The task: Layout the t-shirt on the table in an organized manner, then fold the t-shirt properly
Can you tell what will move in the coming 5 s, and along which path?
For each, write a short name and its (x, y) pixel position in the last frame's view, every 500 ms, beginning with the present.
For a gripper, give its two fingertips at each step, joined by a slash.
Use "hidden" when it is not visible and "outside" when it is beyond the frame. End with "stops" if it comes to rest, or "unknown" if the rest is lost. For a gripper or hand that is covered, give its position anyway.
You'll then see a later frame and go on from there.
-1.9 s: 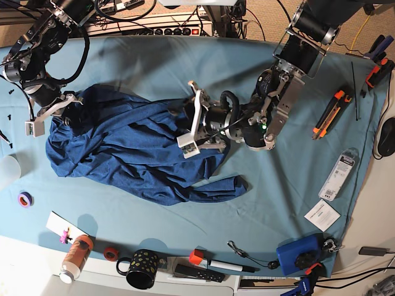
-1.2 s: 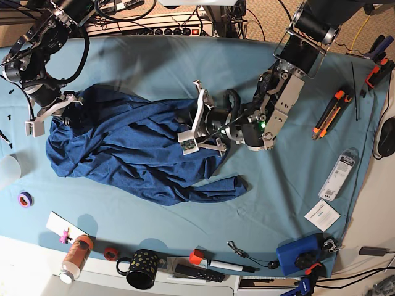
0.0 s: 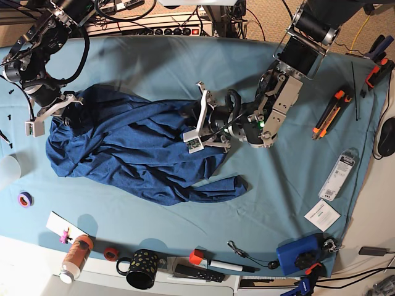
blue t-shirt: (137, 146) (138, 146) (148, 165) (158, 202) (158, 236) (158, 247) (169, 236) (169, 211) (174, 199) (176, 186) (173, 178)
robot's left gripper: (185, 124)/(180, 115) (179, 119)/(178, 117) (217, 187)/(215, 186) (230, 267)/(228, 266) outside outside outside (230, 235)/(229, 234) (233, 192)/(232, 191) (258, 176)/(257, 176) (249, 167)/(248, 166)
robot's right gripper: (81, 119)/(80, 119) (78, 124)/(76, 124) (75, 156)/(73, 156) (66, 211)/(65, 211) (68, 283)/(66, 282) (71, 292)/(69, 292) (80, 270)/(79, 270) (113, 199)/(112, 199) (122, 158)/(121, 158) (88, 145)/(87, 145) (90, 131)/(79, 133)

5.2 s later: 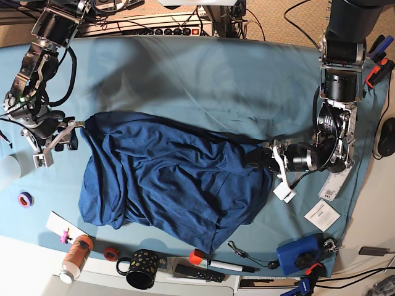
robot's right gripper: (79, 141)/(67, 143) (102, 108)/(91, 111) (106, 88)/(95, 91) (117, 103)/(107, 100) (118, 103)/(113, 96) (99, 111)/(95, 103) (108, 119)/(102, 110) (120, 137)/(115, 129) (123, 132)/(118, 125) (113, 132)/(108, 124) (113, 132)/(108, 124)

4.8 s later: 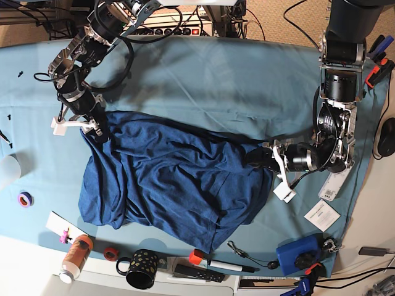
blue t-shirt: (172, 177) (172, 177) (172, 177) (172, 177) (172, 177) (169, 176) (167, 176) (163, 174) (156, 168) (152, 168) (154, 172)
robot's left gripper: (249, 167)/(248, 166) (249, 167)/(248, 166) (249, 167)/(248, 166) (249, 167)/(248, 166) (249, 167)/(248, 166) (249, 167)/(248, 166) (249, 167)/(248, 166) (259, 165)/(258, 165) (257, 159)/(256, 159) (255, 190)/(255, 190) (267, 229)/(266, 229)
robot's right gripper: (113, 133)/(108, 124) (119, 131)/(112, 124) (119, 117)/(110, 110) (113, 119)/(104, 112) (112, 121)/(111, 121) (110, 127)/(109, 127) (95, 118)/(94, 118) (57, 112)/(56, 112) (45, 109)/(45, 108) (18, 123)/(17, 123) (21, 143)/(21, 143)

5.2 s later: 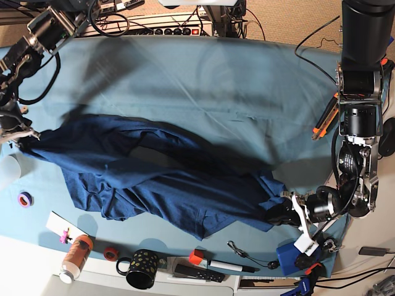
blue t-shirt: (154, 174) (156, 175) (157, 176) (153, 211) (153, 224) (166, 197) (166, 181) (179, 176) (181, 167) (185, 170) (193, 187)
robot's left gripper: (270, 225)/(269, 224) (269, 210)/(268, 209) (261, 224)/(260, 223) (273, 276)/(272, 275) outside (279, 236)/(278, 235) (289, 189)/(289, 189) (330, 196)/(329, 196) (382, 225)/(381, 224) (377, 221)/(376, 220) outside
robot's right gripper: (29, 143)/(28, 143) (50, 146)/(49, 146) (51, 159)/(50, 158) (15, 199)/(14, 199) (7, 218)/(6, 218) (34, 185)/(33, 184) (56, 145)/(56, 145) (26, 128)/(26, 128) outside outside outside

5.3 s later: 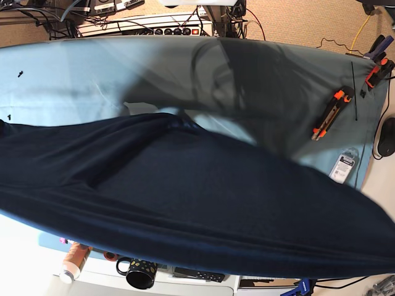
blue t-shirt: (197, 198) (202, 182) (199, 183) (201, 214) (201, 222) (201, 221) (201, 214) (202, 207) (204, 199) (203, 186) (203, 170)

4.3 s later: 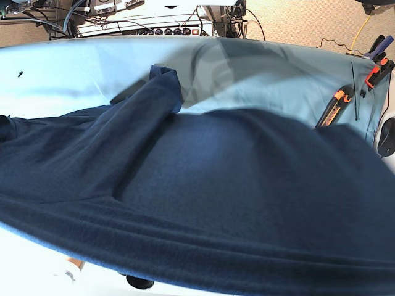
blue t-shirt: (204, 194) (203, 177) (204, 162) (217, 159) (213, 157) (208, 174) (197, 210) (197, 203) (196, 182) (196, 166) (197, 162)
robot's left gripper: outside outside outside outside (384, 238)/(383, 237) (356, 269)/(355, 269) outside (357, 278)/(356, 278) (376, 217)/(375, 217) (365, 169)/(365, 169) (368, 140)/(367, 140)
robot's right gripper: outside outside outside (16, 160)/(15, 160) (31, 143)/(30, 143) (47, 195)/(46, 195) (19, 269)/(18, 269) (53, 219)/(52, 219) (62, 161)/(62, 161) (56, 126)/(55, 126) (57, 120)/(57, 120)

